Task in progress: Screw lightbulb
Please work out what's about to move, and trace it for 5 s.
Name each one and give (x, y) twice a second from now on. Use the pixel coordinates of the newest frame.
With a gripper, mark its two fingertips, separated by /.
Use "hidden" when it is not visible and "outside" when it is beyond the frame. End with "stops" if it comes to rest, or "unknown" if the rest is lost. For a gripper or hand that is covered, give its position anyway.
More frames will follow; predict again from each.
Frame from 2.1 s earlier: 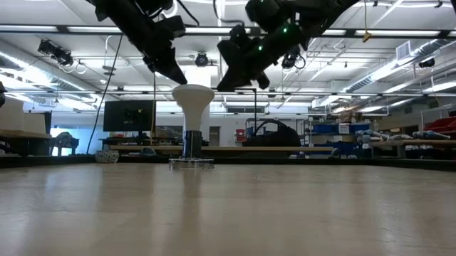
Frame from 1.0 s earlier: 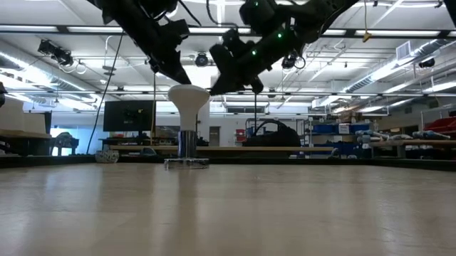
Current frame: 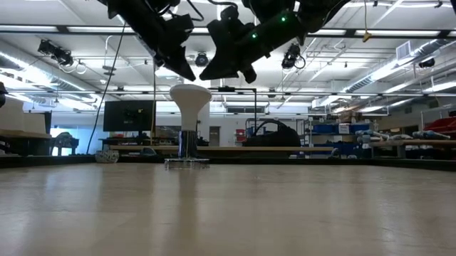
robot's left gripper: (194, 83)/(194, 83) (186, 89)/(186, 89) (185, 89)/(185, 89) (182, 91)/(182, 91) (182, 93)/(182, 93) (182, 93)/(182, 93) (182, 93)/(182, 93) (181, 94)/(181, 94) (183, 92)/(183, 92) stops
robot's right gripper: (201, 78)/(202, 78) (202, 93)/(203, 94) (204, 91)/(204, 92) (199, 82)/(199, 82) (205, 89)/(206, 90) (214, 88)/(215, 88) (201, 83)/(201, 84) (206, 91)/(206, 92) (216, 88)/(216, 89) (201, 86)/(202, 86) (215, 97)/(215, 97)

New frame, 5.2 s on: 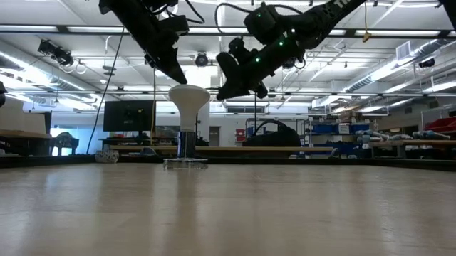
robot's left gripper: (184, 90)/(184, 90) (189, 79)/(189, 79) (180, 92)/(180, 92) (180, 95)/(180, 95) (181, 95)/(181, 95) (183, 93)/(183, 93) (180, 82)/(180, 82) (182, 83)/(182, 83) (185, 92)/(185, 92) (189, 85)/(189, 85) (186, 82)/(186, 82)
robot's right gripper: (217, 97)/(217, 97) (204, 77)/(204, 78) (200, 89)/(200, 90) (199, 85)/(200, 85) (204, 87)/(205, 87) (211, 93)/(211, 93) (216, 77)/(216, 77) (202, 83)/(202, 83) (207, 88)/(207, 88) (220, 98)/(220, 98) (208, 80)/(208, 80)

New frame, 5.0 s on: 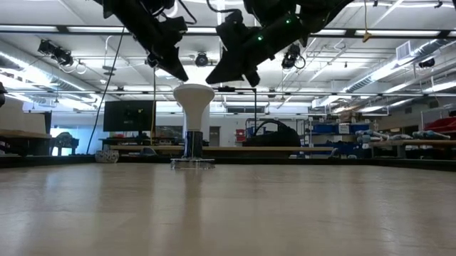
robot's left gripper: (187, 83)/(187, 83) (185, 91)/(185, 91) (189, 88)/(189, 88) (186, 82)/(186, 82) (182, 93)/(182, 93) (181, 93)/(181, 93) (182, 88)/(182, 88) (187, 81)/(187, 81) (187, 91)/(187, 91) (183, 96)/(183, 96) (182, 87)/(182, 87)
robot's right gripper: (208, 81)/(208, 81) (208, 91)/(208, 91) (217, 97)/(218, 97) (209, 84)/(210, 84) (205, 87)/(205, 87) (212, 92)/(213, 92) (218, 87)/(219, 87) (211, 72)/(211, 72) (207, 84)/(207, 84) (212, 87)/(212, 87) (216, 91)/(216, 91)

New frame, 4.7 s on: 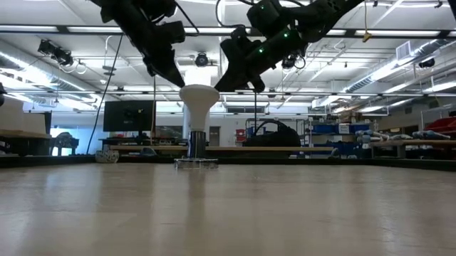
white light bulb: (198, 109) (196, 108) (196, 108) (196, 108) (196, 108) (197, 96) (199, 82) (218, 99) (242, 125) (326, 148) (412, 148)
robot's left gripper: (184, 94)/(184, 94) (186, 78)/(186, 78) (187, 77)/(187, 77) (188, 76)/(188, 76) (185, 89)/(185, 89) (185, 93)/(185, 93) (189, 73)/(189, 73) (184, 45)/(184, 45) stops
robot's right gripper: (215, 90)/(215, 90) (215, 90)/(215, 90) (229, 80)/(232, 83) (212, 100)/(219, 107) (189, 104)/(203, 112) (188, 102)/(200, 108) (190, 87)/(201, 93) (215, 71)/(226, 79) (238, 104)/(250, 109) (249, 123)/(262, 126) (268, 121)/(276, 123)

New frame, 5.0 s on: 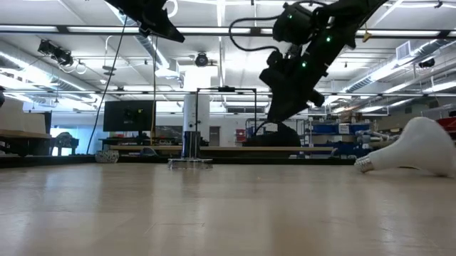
white light bulb: (412, 148) (381, 146) (290, 148) (299, 149) (341, 148) (350, 147) (358, 146) (353, 146) (339, 148) (325, 149) (373, 149)
robot's left gripper: (182, 44)/(182, 44) (183, 43)/(183, 43) (184, 41)/(184, 41) (183, 42)/(183, 42) (182, 44)/(182, 44) (182, 43)/(182, 43) (182, 43)/(182, 43) (182, 43)/(182, 43) (184, 40)/(184, 40) (174, 29)/(174, 29) (157, 40)/(157, 40)
robot's right gripper: (268, 121)/(276, 123) (265, 106)/(265, 106) (266, 99)/(266, 99) (307, 85)/(307, 85) (342, 67)/(342, 67) (359, 56)/(359, 56) (375, 40)/(375, 40) (358, 65)/(358, 65) (351, 79)/(351, 79) (350, 85)/(350, 85) (350, 85)/(350, 85)

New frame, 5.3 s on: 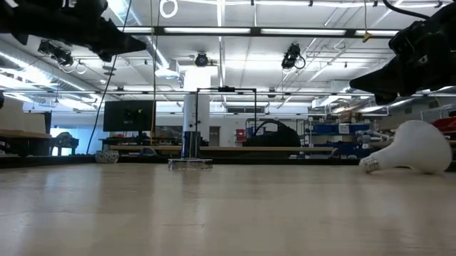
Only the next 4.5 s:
white light bulb: (412, 149) (414, 147) (345, 147) (290, 148) (294, 149) (327, 149) (379, 149) (416, 148) (401, 146) (367, 145)
robot's left gripper: (146, 51)/(146, 51) (132, 64)/(132, 64) (127, 77)/(127, 77) (127, 82)/(127, 82) (127, 74)/(127, 74) (127, 69)/(127, 69) stops

